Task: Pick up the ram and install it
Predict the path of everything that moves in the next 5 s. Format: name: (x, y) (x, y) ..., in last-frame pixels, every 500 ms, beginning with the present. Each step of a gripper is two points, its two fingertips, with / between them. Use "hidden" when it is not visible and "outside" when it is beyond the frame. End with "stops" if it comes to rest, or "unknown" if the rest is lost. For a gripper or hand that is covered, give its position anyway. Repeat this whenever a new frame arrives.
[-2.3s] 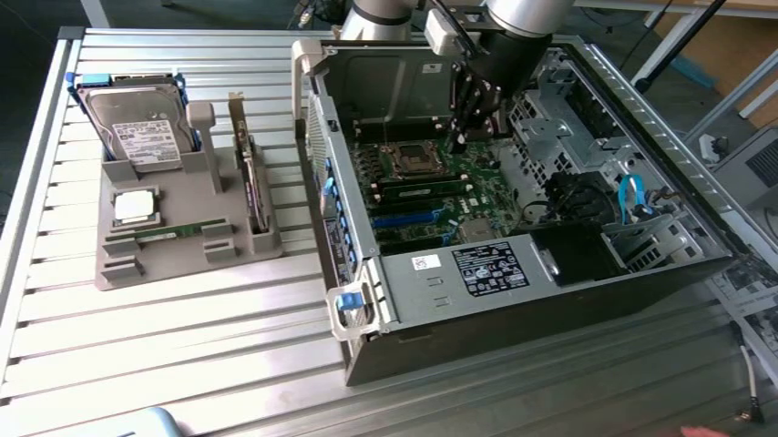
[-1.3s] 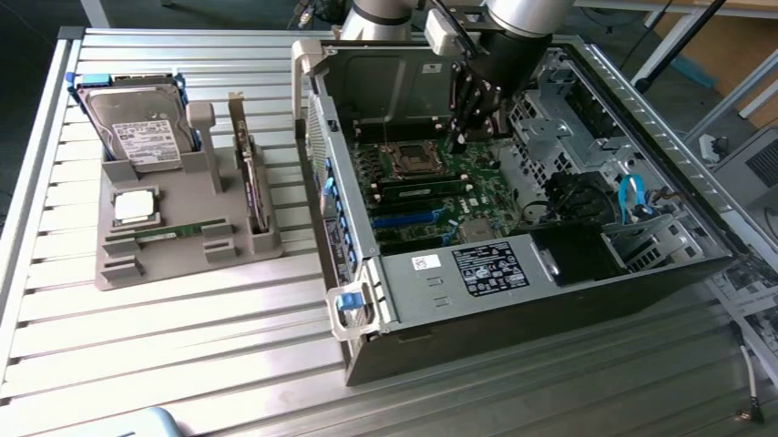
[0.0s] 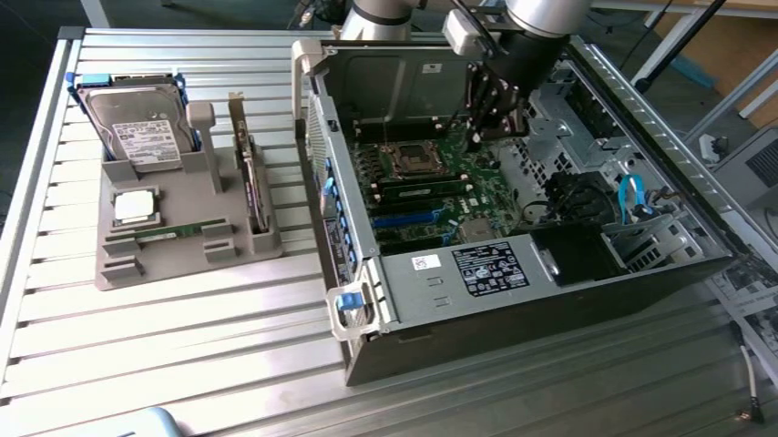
black robot gripper: (470, 152)/(475, 152) (478, 152)/(483, 152) (485, 151)/(489, 151) (490, 151)/(495, 151) (489, 153)/(494, 153) (488, 156)/(492, 156) (486, 158)/(491, 158) (485, 161)/(490, 161) (483, 164)/(488, 164) (480, 167)/(485, 167) (478, 171)/(483, 171)

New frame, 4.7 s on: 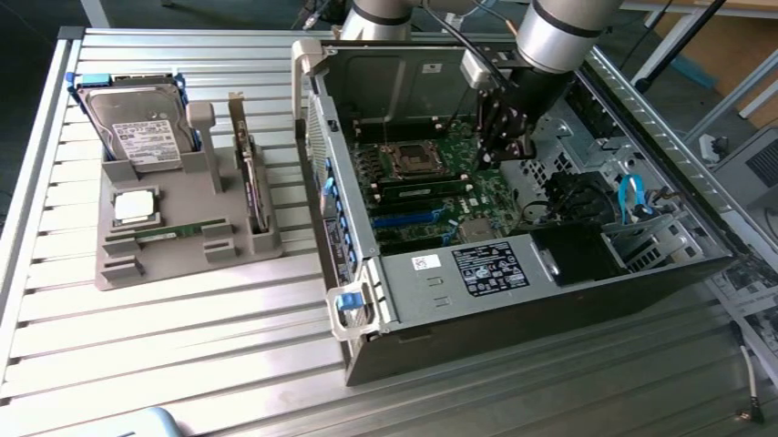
black robot gripper: (479, 169)/(484, 169) (477, 172)/(482, 172) (475, 175)/(480, 175) (474, 178)/(479, 178) (473, 179)/(478, 179) stops

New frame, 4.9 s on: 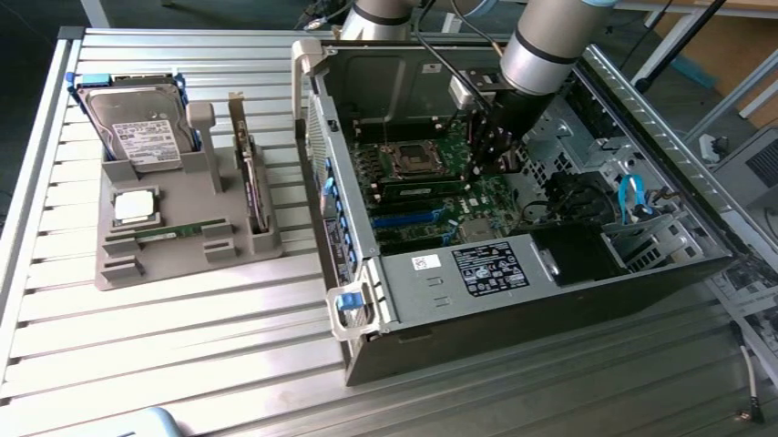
black robot gripper: (468, 182)/(473, 182) (469, 181)/(474, 181) (470, 180)/(475, 180) (471, 178)/(476, 178) (471, 177)/(476, 177) (468, 176)/(473, 176) (463, 177)/(467, 177) (452, 178)/(457, 178) (446, 179)/(451, 179) (442, 180)/(447, 180) (439, 181)/(444, 181)

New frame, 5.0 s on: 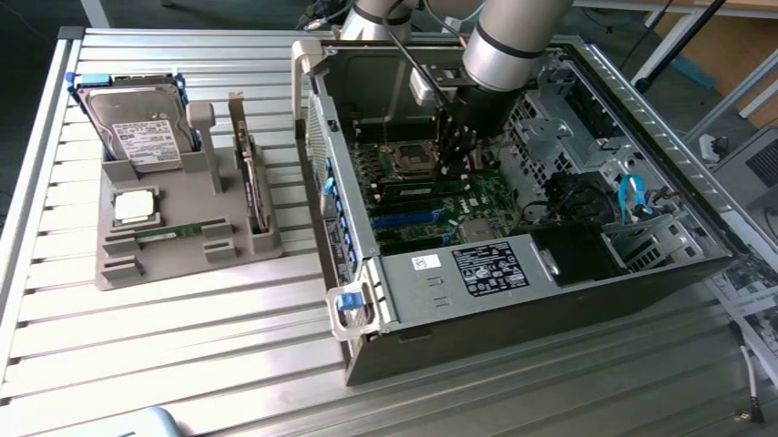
black robot gripper: (439, 181)/(444, 181) (436, 181)/(440, 181) (434, 182)/(439, 182) (434, 183)/(439, 183) (434, 183)/(439, 183) (434, 183)/(439, 183) (433, 182)/(438, 182) (429, 181)/(434, 181) (425, 181)/(430, 181) (422, 180)/(426, 180) (418, 180)/(423, 180)

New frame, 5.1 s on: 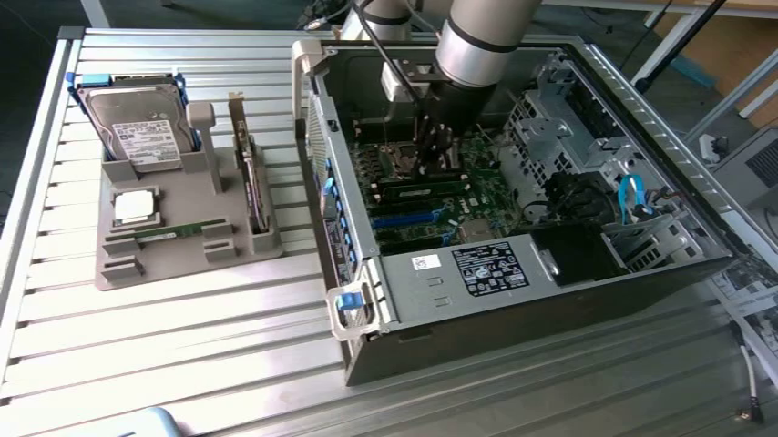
black robot gripper: (417, 180)/(422, 180) (409, 180)/(414, 180) (402, 180)/(406, 180) (394, 181)/(399, 181) stops

